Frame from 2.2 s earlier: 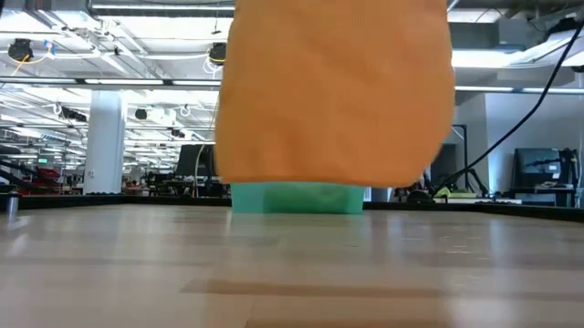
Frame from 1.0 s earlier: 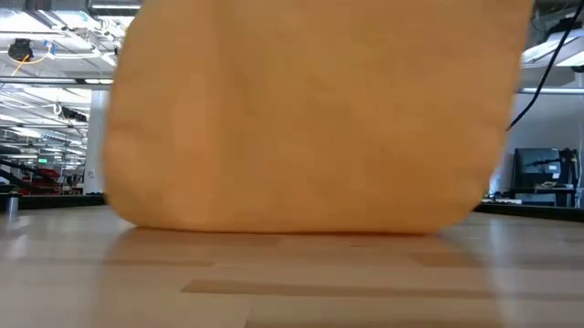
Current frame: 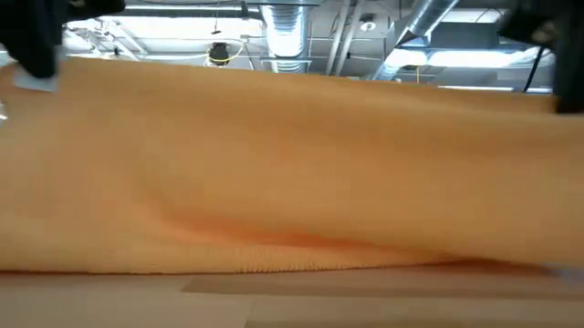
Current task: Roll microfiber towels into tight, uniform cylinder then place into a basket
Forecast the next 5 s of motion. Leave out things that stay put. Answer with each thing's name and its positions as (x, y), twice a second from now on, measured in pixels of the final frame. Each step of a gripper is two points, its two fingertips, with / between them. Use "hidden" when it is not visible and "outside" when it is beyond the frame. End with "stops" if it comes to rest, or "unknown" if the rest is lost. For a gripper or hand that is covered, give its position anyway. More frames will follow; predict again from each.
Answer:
orange microfiber towel: (290, 173) (276, 191) (265, 208) (270, 210) (270, 222) (269, 225) (269, 225) (269, 225) (265, 221) (259, 217) (259, 217)
robot's left gripper: (19, 66)/(18, 66) (143, 100)/(143, 100) (144, 158)/(144, 158) (161, 163)/(161, 164) (165, 160)/(165, 164) (171, 159)/(169, 167) (235, 157)/(236, 160) (314, 149)/(320, 147) (288, 211)/(291, 212) (270, 197)/(270, 205) (359, 171)/(365, 176)
robot's right gripper: outside (437, 155)/(437, 155) (393, 177)/(394, 177) (396, 188)/(396, 188) (385, 189)/(388, 185) (414, 167)/(417, 155) (451, 111)/(448, 110) (460, 88)/(457, 93) (448, 94)/(447, 97) (434, 100)/(436, 102) (431, 99)/(434, 102)

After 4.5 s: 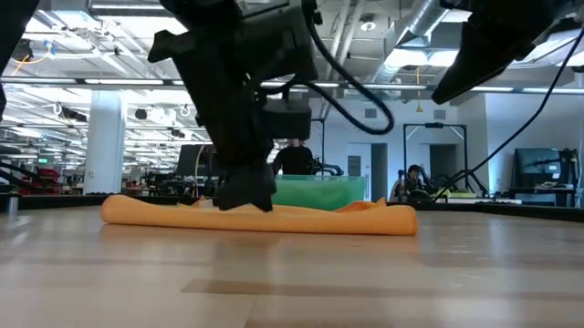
orange microfiber towel: (259, 217) (259, 217) (255, 218) (246, 221) (234, 220) (253, 223) (280, 227) (302, 231) stops
robot's left gripper: (270, 197)/(270, 205) (359, 171)/(365, 176) (362, 232)/(361, 239) (224, 236)/(210, 235) (171, 203)/(162, 210) (212, 167)/(210, 176) (266, 212)/(267, 219) (334, 207)/(334, 214) (269, 120)/(270, 125) (261, 76)/(259, 72) outside
robot's right gripper: (434, 100)/(436, 102) (431, 99)/(434, 102) (431, 98)/(433, 101) (432, 99)/(433, 102) (432, 99)/(433, 102) (432, 99)/(433, 101) (428, 100)/(430, 103) (425, 100)/(428, 103) (417, 92)/(421, 97) (411, 85)/(415, 92) outside/(421, 4)

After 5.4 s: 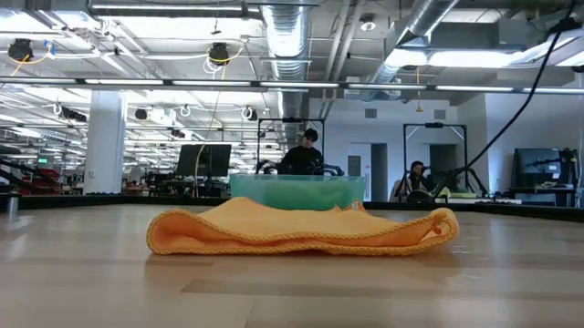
orange microfiber towel: (302, 231) (302, 231) (302, 231) (302, 231) (302, 231) (302, 231) (296, 230) (287, 208) (304, 211) (322, 214) (340, 220)
robot's left gripper: outside (266, 35)/(246, 11) (249, 126)/(221, 122) (200, 164)/(138, 171) (223, 215)/(186, 236) (196, 236)/(155, 249) (185, 242)/(169, 246) (147, 218)/(145, 218) (92, 30)/(91, 29) (168, 41)/(167, 40) (213, 166)/(213, 166)
robot's right gripper: outside outside outside/(359, 17) (369, 122)/(327, 113) (424, 202)/(376, 184) (434, 281)/(387, 248) (408, 267)/(396, 258) (415, 212)/(412, 211) outside (505, 33)/(503, 34) (414, 174)/(414, 174)

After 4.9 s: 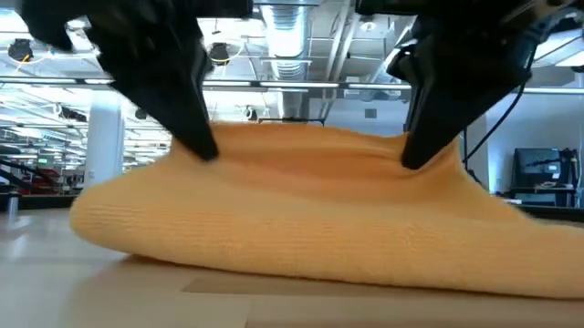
orange microfiber towel: (336, 217) (349, 221) (358, 224) (361, 230) (359, 233) (358, 235) (355, 235) (340, 234) (327, 234) stops
robot's left gripper: (207, 150)/(206, 150) (232, 167)/(232, 167) (233, 167)/(233, 167) (229, 168)/(227, 171) (273, 103)/(269, 98) (273, 103)/(269, 98) (278, 106)/(273, 104) (283, 204)/(282, 215) (246, 214)/(248, 224) (263, 89)/(262, 95) outside
robot's right gripper: (417, 170)/(417, 170) (448, 186)/(447, 186) (439, 186)/(439, 186) (438, 186)/(438, 186) (407, 198)/(406, 196) (391, 198)/(389, 191) (477, 194)/(456, 179) (510, 153)/(482, 140) (459, 146)/(439, 135) (480, 137)/(454, 128) (517, 36)/(466, 47)

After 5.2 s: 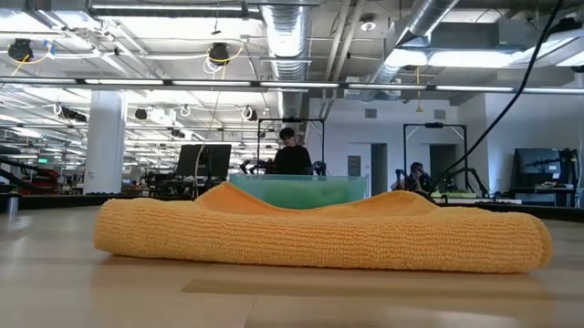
orange microfiber towel: (323, 233) (323, 233) (323, 233) (323, 233) (323, 233) (323, 233) (323, 233) (321, 233) (324, 238) (326, 243) (328, 248)
robot's left gripper: outside outside outside (120, 32)/(83, 30) (163, 106)/(138, 113) (145, 156)/(114, 171) (160, 166)/(136, 181) (138, 232)/(115, 256) (126, 250)/(97, 274) (48, 279)/(42, 282) outside
robot's right gripper: outside outside outside outside outside outside/(525, 115) (512, 258)/(445, 216) (501, 259)/(443, 220) (474, 296)/(436, 259) (525, 319)/(522, 317) outside

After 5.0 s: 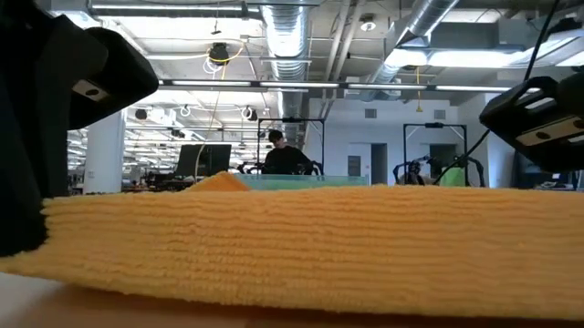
orange microfiber towel: (328, 248) (330, 255) (330, 258) (327, 258) (290, 257) (253, 256) (221, 255) (208, 251) (203, 240) (190, 238) (188, 236)
robot's left gripper: outside (42, 229)/(1, 237) (90, 209)/(20, 225) (339, 68)/(347, 61) (362, 262)/(368, 283) (334, 285)/(336, 308) (339, 277)/(341, 299) (306, 260)/(303, 280) (265, 251)/(258, 270) (231, 227)/(222, 245) (165, 88)/(150, 90)
robot's right gripper: outside outside outside outside outside (537, 252)/(534, 253) (459, 242)/(459, 242) (431, 212)/(431, 213) (425, 202)/(422, 208) (406, 173)/(400, 189) (430, 15)/(402, 52)

